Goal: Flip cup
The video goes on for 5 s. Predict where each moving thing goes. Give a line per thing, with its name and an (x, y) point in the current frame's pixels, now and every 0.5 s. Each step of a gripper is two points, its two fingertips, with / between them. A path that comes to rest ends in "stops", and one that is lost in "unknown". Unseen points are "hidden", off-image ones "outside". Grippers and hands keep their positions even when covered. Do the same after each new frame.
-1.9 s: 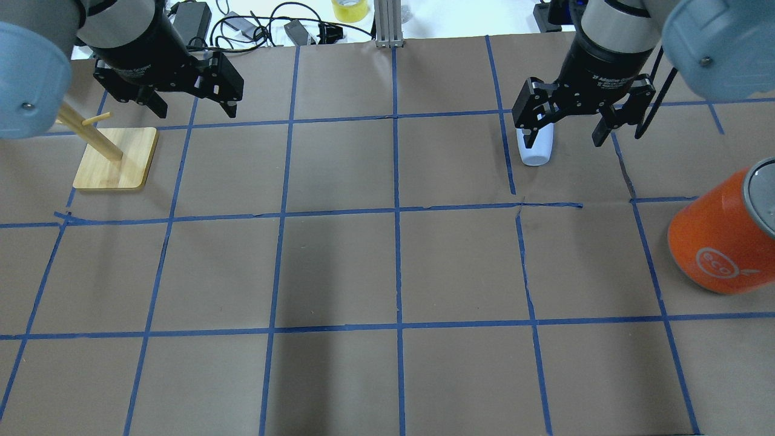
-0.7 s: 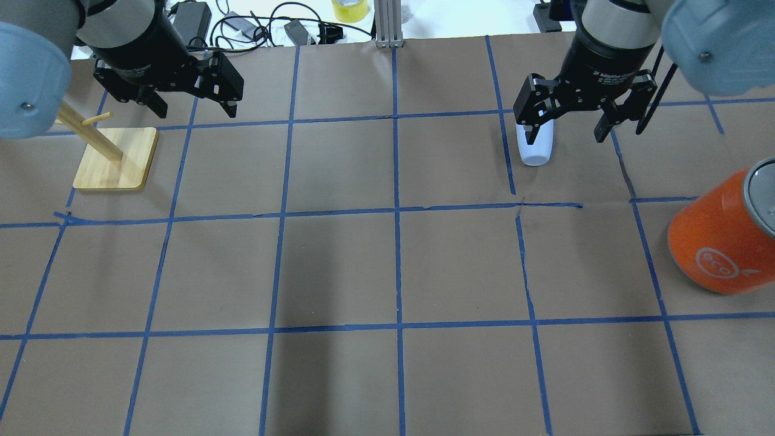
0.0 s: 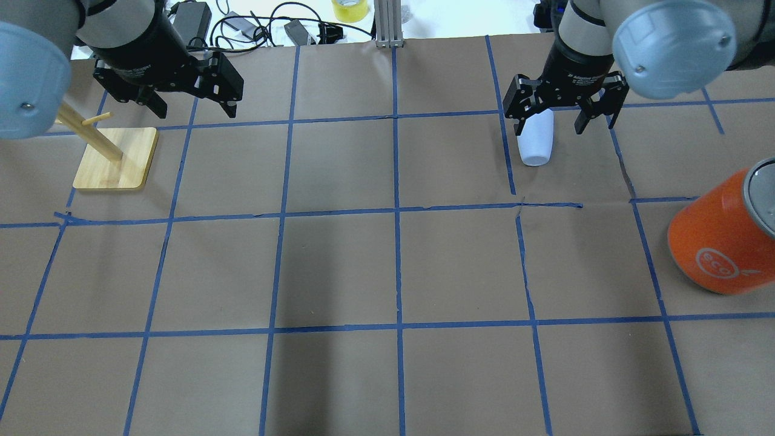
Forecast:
pale blue cup: (535, 138) (535, 138) (535, 138) (535, 138) (535, 126) (531, 113) (465, 113) (401, 129) (378, 151) (358, 171) (351, 180)
robot's right gripper: (519, 131)/(575, 130) (523, 130)/(570, 131) (512, 145)/(554, 149) (514, 148)/(555, 151) (521, 147)/(554, 148) (519, 131)/(549, 123) (458, 134)/(482, 115) (401, 152)/(415, 125) (372, 175)/(377, 145) (367, 190)/(368, 161) (360, 199)/(359, 169)

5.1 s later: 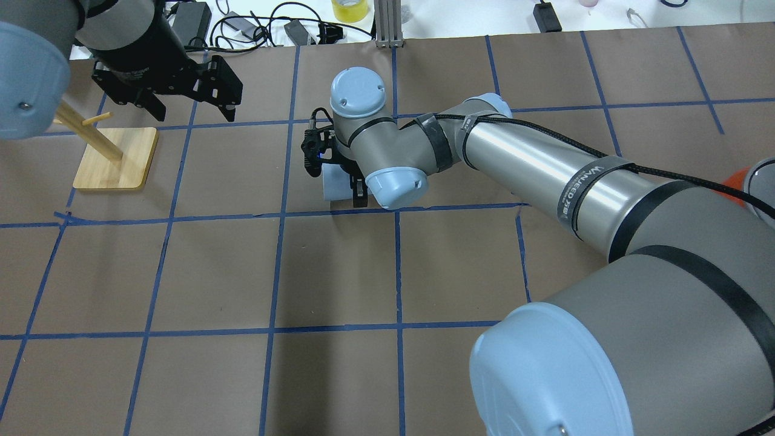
robot's left gripper: (167, 116)/(230, 116) (167, 116)/(230, 115) (167, 116)/(230, 115) (165, 116)/(229, 115) (155, 120)/(217, 115) (201, 146)/(250, 134) (272, 172)/(307, 152) (306, 184)/(333, 161) (326, 191)/(348, 166) (333, 188)/(353, 165) (346, 180)/(357, 166)
robot's right gripper: (359, 200)/(358, 170) (358, 205)/(358, 177) (357, 206)/(358, 169) (359, 180)/(376, 142) (421, 157)/(464, 137) (498, 135)/(553, 134) (540, 118)/(600, 119) (548, 82)/(613, 84) (519, 82)/(585, 83) stops

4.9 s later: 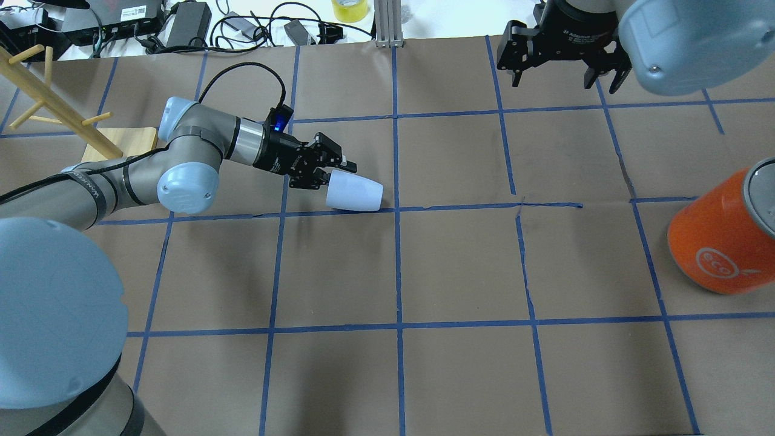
pale blue cup: (355, 191) (357, 187) (348, 176) (278, 166) (233, 154) (220, 142) stops
robot's left gripper: (345, 181)/(357, 166) (354, 171)/(355, 169) (348, 158)/(349, 156) (296, 148)/(298, 147) (231, 138)/(234, 138) (230, 128)/(232, 128) (234, 132)/(237, 132) (228, 130)/(242, 132) (212, 115)/(256, 122) (174, 95)/(232, 106) (147, 91)/(212, 100)
robot's right gripper: (517, 81)/(583, 83) (517, 82)/(581, 85) (517, 84)/(582, 86) (517, 89)/(582, 92) (517, 90)/(581, 93) (518, 91)/(582, 93) stops

